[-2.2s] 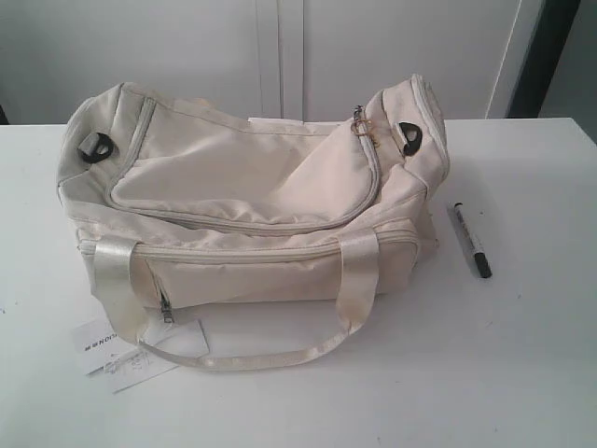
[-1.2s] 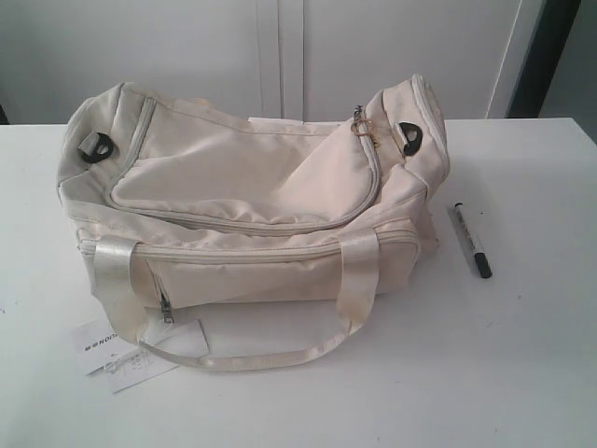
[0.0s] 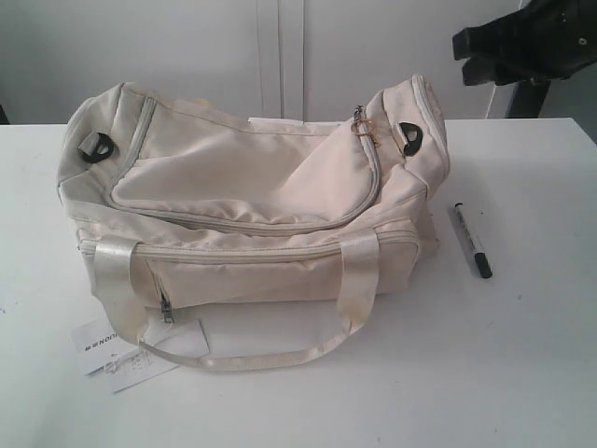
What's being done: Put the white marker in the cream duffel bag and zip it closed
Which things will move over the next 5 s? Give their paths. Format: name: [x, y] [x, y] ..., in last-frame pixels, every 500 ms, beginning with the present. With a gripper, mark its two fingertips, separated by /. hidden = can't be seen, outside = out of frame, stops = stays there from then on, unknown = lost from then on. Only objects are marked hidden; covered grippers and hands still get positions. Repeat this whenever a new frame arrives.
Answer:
left gripper: outside outside outside outside outside outside outside [41, 166]/[39, 151] [125, 141]/[124, 127] [215, 126]/[215, 113] [274, 112]/[274, 100]
right gripper: [465, 82]/[497, 82] [410, 83]/[469, 89] [404, 102]/[449, 107] [407, 117]/[425, 118] [408, 120]/[418, 119] stops

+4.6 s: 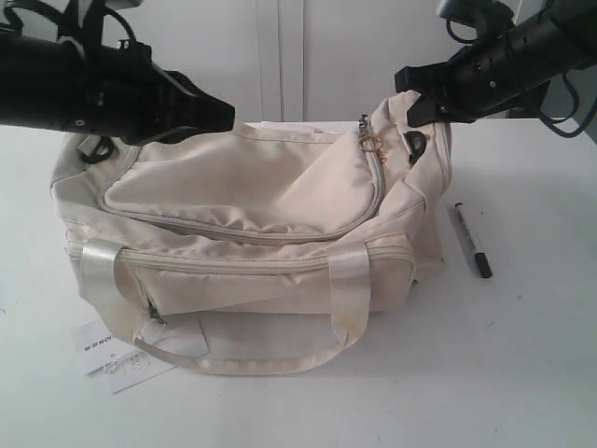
left gripper: [232, 124]/[233, 111] [285, 109]/[284, 97] [330, 100]/[328, 89] [360, 108]/[357, 98] [377, 122]/[375, 113] [385, 135]/[383, 125] [378, 144]/[376, 135] [381, 149]/[379, 140] [385, 154]/[383, 144] [389, 161]/[387, 152] [388, 167]/[387, 157]

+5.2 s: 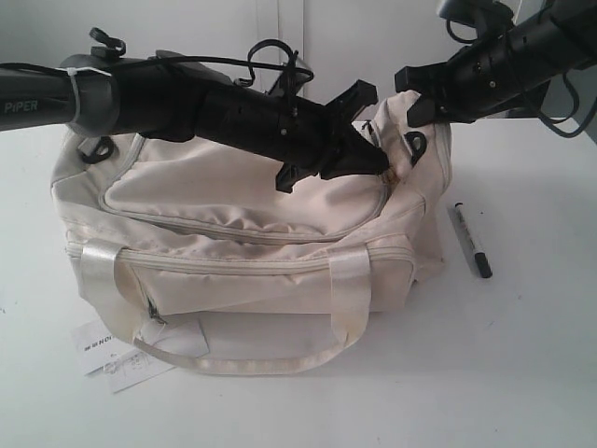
left gripper: [387, 168]/[386, 158] [390, 172]/[389, 161] [391, 176]/[390, 166] [389, 179]/[389, 169] [387, 180]/[388, 169] [386, 182]/[388, 170] [386, 180]/[388, 169] [387, 176]/[389, 166] [387, 173]/[390, 162] [387, 180]/[390, 170] [379, 183]/[383, 173]

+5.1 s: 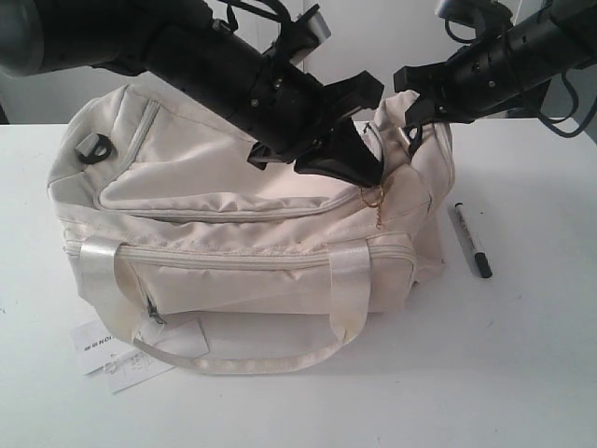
left gripper: [377, 184]/[382, 174] [366, 195]/[370, 185] [362, 202]/[367, 192] [360, 205]/[364, 194] [359, 200]/[364, 190] [358, 196]/[363, 186] [358, 196]/[363, 186] [358, 196]/[363, 186] [358, 196]/[363, 186] [349, 204]/[354, 194] [336, 223]/[342, 214]
right gripper: [407, 124]/[416, 122] [407, 124]/[416, 122] [406, 125]/[415, 123] [406, 118]/[423, 118] [405, 101]/[441, 105] [405, 83]/[460, 91] [419, 123]/[479, 133] [412, 173]/[471, 188] [398, 183]/[442, 191] [406, 185]/[416, 185] [404, 186]/[414, 186]

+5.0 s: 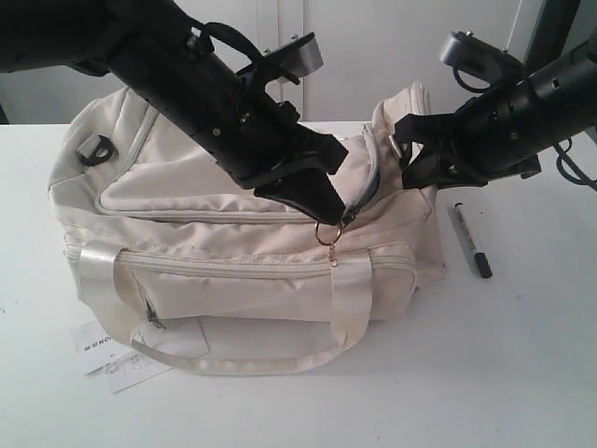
left gripper: [336, 223]/[342, 214] [326, 231]/[333, 221] [321, 235]/[328, 226] [310, 244]/[318, 234] [292, 240]/[301, 230] [276, 241]/[285, 232] [260, 246]/[271, 237] [239, 250]/[251, 240] [229, 252]/[241, 243] [222, 256]/[235, 246] [214, 255]/[227, 246]

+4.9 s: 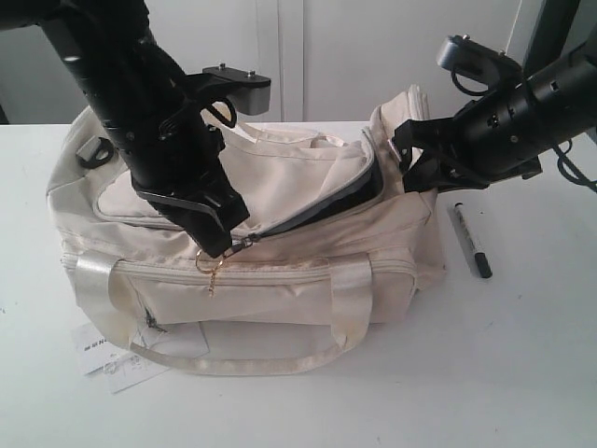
left gripper: [215, 256]/[229, 246] [206, 254]/[219, 245] [193, 250]/[206, 242] [177, 237]/[189, 229] [165, 230]/[178, 223] [153, 225]/[166, 219] [143, 220]/[156, 215] [133, 216]/[146, 210] [136, 218]/[149, 212] [147, 224]/[161, 217] [155, 227]/[168, 220]
right gripper: [405, 189]/[415, 189] [406, 189]/[416, 189] [407, 189]/[417, 189] [408, 189]/[418, 189] [409, 189]/[419, 189] [410, 189]/[420, 189] [410, 189]/[421, 189] [409, 187]/[426, 188] [393, 182]/[426, 186] [356, 175]/[403, 181] [345, 189]/[396, 192]

